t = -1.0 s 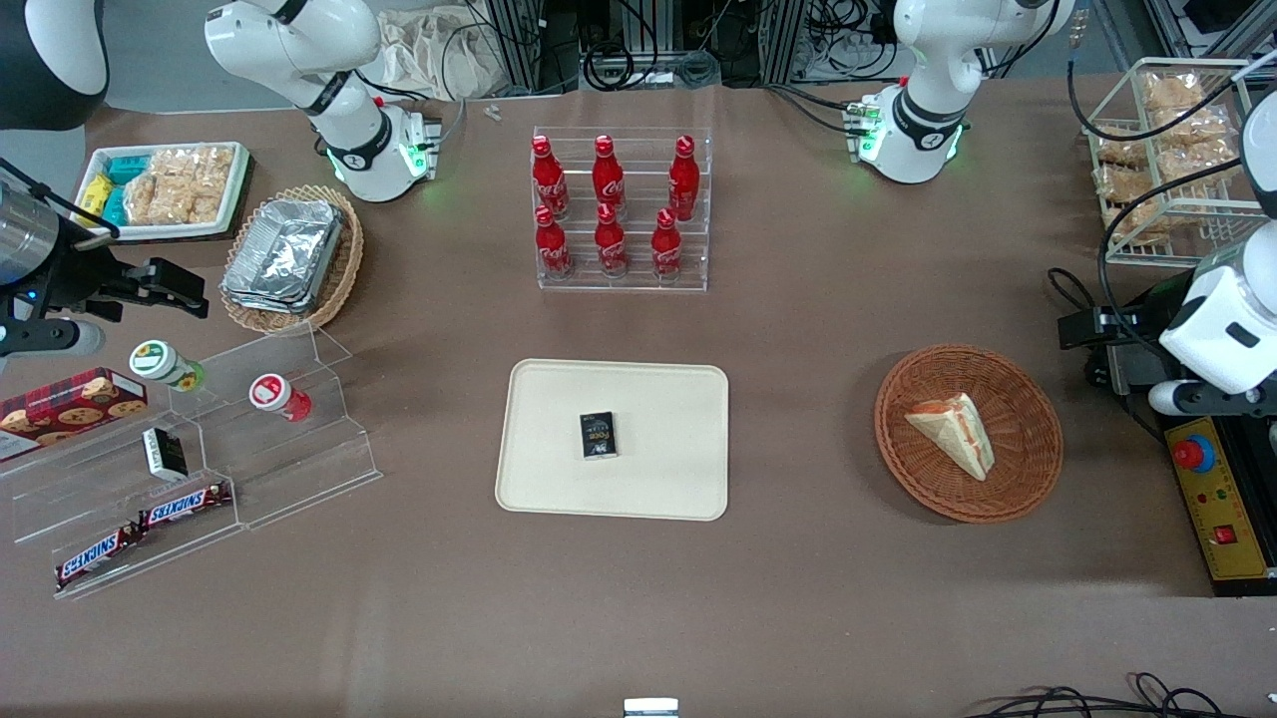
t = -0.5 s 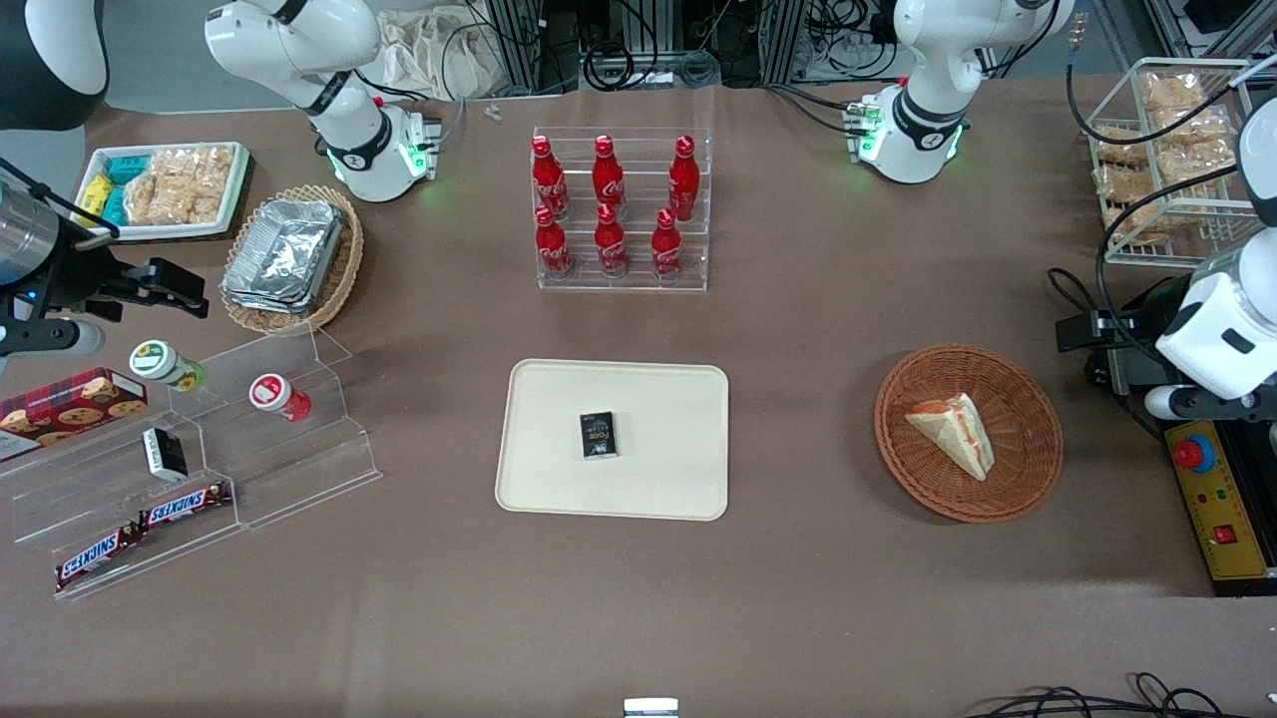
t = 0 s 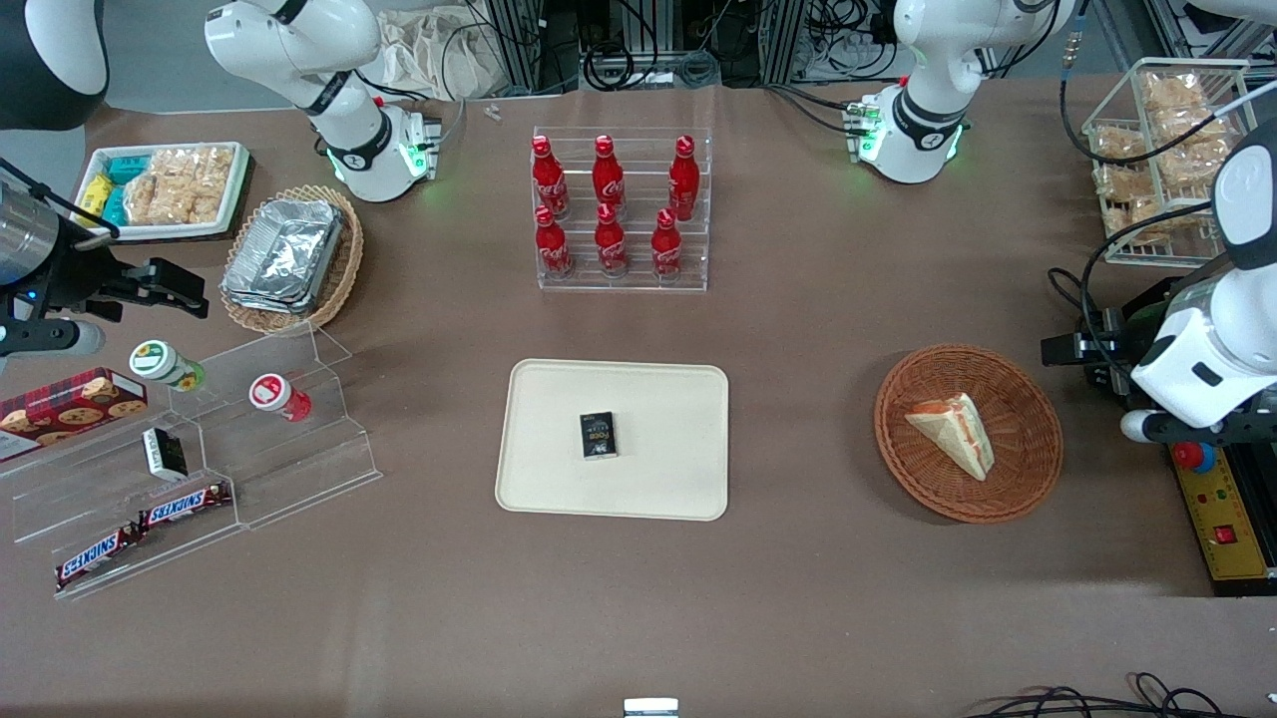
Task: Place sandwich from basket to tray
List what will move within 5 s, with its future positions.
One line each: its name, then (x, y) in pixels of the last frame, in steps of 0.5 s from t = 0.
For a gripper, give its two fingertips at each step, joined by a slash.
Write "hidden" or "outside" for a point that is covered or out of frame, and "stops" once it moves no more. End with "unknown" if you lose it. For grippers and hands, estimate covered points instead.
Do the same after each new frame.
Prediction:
wrapped triangular sandwich: (956, 433) (956, 433) (956, 433) (956, 433) (956, 433) (956, 433) (956, 433) (958, 425) (961, 416) (897, 406) (811, 400)
gripper: (1046, 366)/(1123, 365) (1038, 383)/(1113, 381) (1003, 406)/(1070, 397) (968, 424)/(1021, 400) (951, 441)/(993, 410) (946, 437)/(985, 407) (949, 434)/(977, 410) (973, 420)/(980, 413) (979, 410)/(987, 405) (917, 390)/(927, 387) (794, 372)/(804, 372)

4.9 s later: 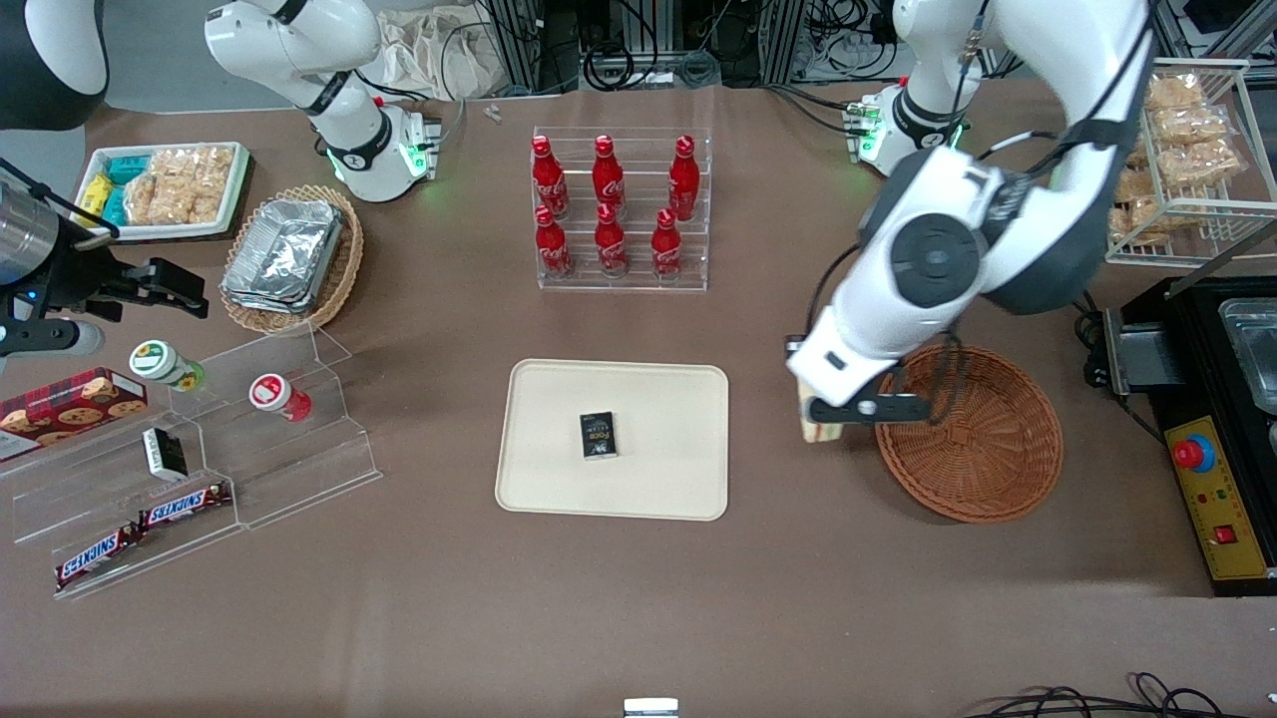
wrapped triangular sandwich: (820, 397) (776, 411) (732, 426) (700, 437) (700, 437) hidden (700, 437) stops
gripper: (818, 370)/(828, 370) (736, 390)/(745, 391) (705, 415)/(713, 416) (697, 424)/(706, 425) (679, 423)/(725, 427) (712, 430)/(772, 429) (829, 395)/(902, 394) (921, 370)/(1002, 365) (996, 366)/(1080, 368) (1047, 358)/(1132, 363) (1050, 351)/(1134, 357)

